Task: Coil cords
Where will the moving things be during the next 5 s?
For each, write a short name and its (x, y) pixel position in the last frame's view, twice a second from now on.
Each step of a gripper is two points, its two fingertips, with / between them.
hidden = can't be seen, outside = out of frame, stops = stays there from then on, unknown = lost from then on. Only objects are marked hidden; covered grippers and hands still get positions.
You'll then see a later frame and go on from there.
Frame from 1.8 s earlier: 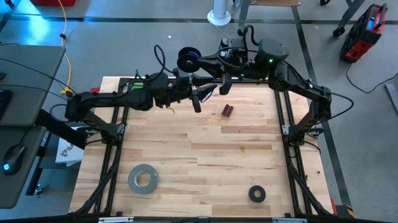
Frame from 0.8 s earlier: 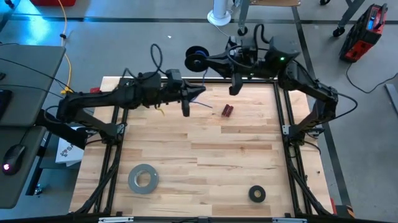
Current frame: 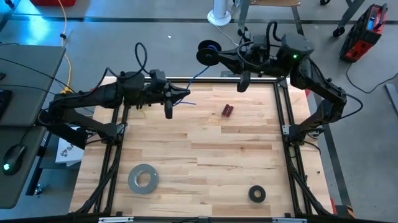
black spool: (209, 53) (210, 61) (211, 72) (210, 83) (204, 94) (196, 103) (182, 104) (172, 103) (171, 99) (172, 92) (175, 82)
blue cord: (192, 81) (191, 83) (182, 82) (180, 84) (181, 86) (182, 87) (178, 88) (175, 89) stops
robot's left gripper: (190, 92)/(190, 92) (188, 92)/(188, 92) (179, 87)/(179, 87) (177, 82)/(177, 82) (174, 74)/(174, 74) (181, 76)/(181, 76) (185, 76)/(185, 76) (186, 80)/(186, 80) (186, 87)/(186, 87) (188, 93)/(188, 93) (184, 95)/(183, 95)
robot's right gripper: (214, 54)/(214, 54) (214, 62)/(214, 62) (214, 73)/(214, 73) (213, 84)/(213, 84) (208, 99)/(208, 99) (200, 105)/(200, 105) (185, 108)/(185, 108) (177, 100)/(177, 100) (177, 98)/(177, 98) (178, 94)/(178, 94) (182, 78)/(182, 78)

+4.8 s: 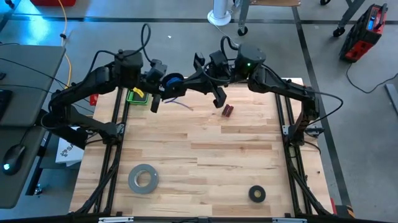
black spool: (173, 85) (178, 77) (183, 70) (188, 63) (195, 59) (201, 55) (202, 58) (205, 58) (202, 59) (198, 60) (197, 62)
blue cord: (173, 92) (175, 89) (177, 86) (182, 84) (197, 83) (213, 83) (218, 75) (223, 81) (221, 80) (218, 80) (217, 79)
robot's left gripper: (185, 93)/(185, 94) (181, 92)/(181, 92) (179, 90)/(179, 90) (180, 88)/(180, 90) (170, 84)/(171, 90) (161, 72)/(163, 78) (195, 72)/(197, 78) (211, 76)/(212, 81) (223, 73)/(223, 75) (230, 78)/(230, 82) (231, 87)/(231, 92)
robot's right gripper: (181, 84)/(181, 84) (187, 70)/(187, 70) (193, 66)/(193, 66) (195, 62)/(195, 62) (200, 62)/(200, 62) (206, 56)/(206, 56) (208, 60)/(208, 60) (210, 60)/(210, 60) (210, 58)/(210, 58) (207, 62)/(207, 62) (203, 64)/(203, 64)

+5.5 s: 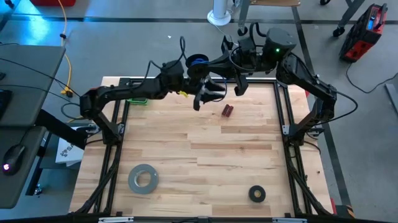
black spool: (198, 66) (198, 66) (198, 66) (200, 66) (205, 66) (210, 65) (213, 62) (215, 69) (213, 90) (200, 105) (182, 113)
blue cord: (216, 79) (216, 79) (216, 79) (212, 80) (202, 83) (191, 86) (183, 88) (178, 88) (178, 90) (181, 92) (185, 92)
robot's left gripper: (225, 91)/(224, 96) (227, 92)/(227, 98) (228, 87)/(228, 93) (225, 93)/(225, 93) (205, 98)/(205, 98) (187, 100)/(187, 100) (175, 100)/(175, 100) (168, 98)/(168, 98) (168, 93)/(168, 93) (181, 84)/(181, 84) (191, 78)/(191, 78)
robot's right gripper: (204, 67)/(204, 67) (204, 68)/(204, 68) (204, 68)/(204, 68) (205, 67)/(205, 67) (216, 63)/(216, 63) (218, 64)/(218, 64) (218, 64)/(218, 64) (221, 67)/(221, 67) (221, 89)/(221, 89) (205, 112)/(205, 112) (188, 115)/(188, 115)

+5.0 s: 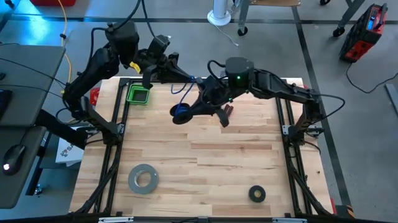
black spool: (182, 113) (176, 108) (177, 90) (185, 74) (197, 70) (201, 71) (204, 76) (205, 81) (208, 83) (206, 76) (200, 55)
blue cord: (185, 92) (185, 87) (181, 82) (183, 84) (186, 86) (185, 87) (185, 87) (188, 91) (206, 97) (216, 73) (216, 56)
robot's left gripper: (191, 78)/(191, 78) (190, 74)/(190, 74) (192, 83)/(192, 83) (191, 97)/(191, 97) (186, 93)/(186, 93) (186, 92)/(186, 92) (183, 92)/(183, 92) (182, 93)/(181, 93) (172, 94)/(173, 97) (164, 82)/(164, 85) (161, 67)/(162, 70)
robot's right gripper: (188, 115)/(188, 115) (184, 109)/(184, 109) (184, 91)/(184, 91) (192, 73)/(192, 73) (208, 68)/(208, 68) (209, 71)/(209, 71) (211, 77)/(211, 77) (211, 80)/(211, 80) (215, 88)/(215, 88) (213, 84)/(213, 84) (206, 52)/(206, 52)

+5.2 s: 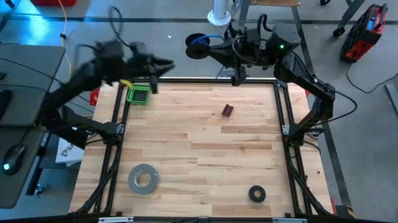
robot's left gripper: (172, 62)/(173, 65) (202, 70)/(204, 76) (210, 74)/(212, 81) (212, 70)/(215, 78) (217, 70)/(220, 78) (214, 69)/(218, 77) (214, 68)/(217, 74) (214, 70)/(217, 75) (214, 70)/(217, 76) (215, 72)/(216, 74) (216, 78)/(216, 79)

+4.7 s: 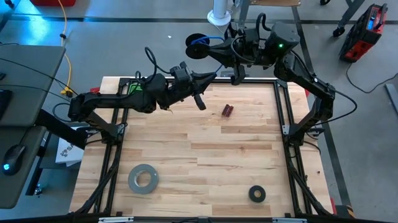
black spool: (198, 46) (204, 46) (209, 49) (213, 56) (211, 71) (204, 92) (198, 96) (193, 91) (190, 77) (199, 76) (205, 82)
blue cord: (215, 52) (210, 57) (206, 64) (202, 73) (197, 80) (192, 87) (189, 89) (188, 88) (184, 89) stops
robot's left gripper: (216, 73)/(216, 74) (212, 82)/(212, 82) (194, 86)/(194, 86) (181, 90)/(181, 90) (168, 88)/(168, 88) (172, 85)/(172, 85) (179, 87)/(179, 87) (177, 86)/(177, 86) (170, 108)/(170, 108) (157, 108)/(157, 108) (150, 101)/(150, 101)
robot's right gripper: (205, 50)/(205, 50) (210, 49)/(210, 49) (217, 48)/(217, 48) (222, 47)/(222, 47) (221, 67)/(221, 67) (214, 90)/(214, 90) (203, 102)/(203, 102) (198, 96)/(198, 96) (197, 79)/(197, 79) (207, 70)/(207, 70) (211, 82)/(211, 82)

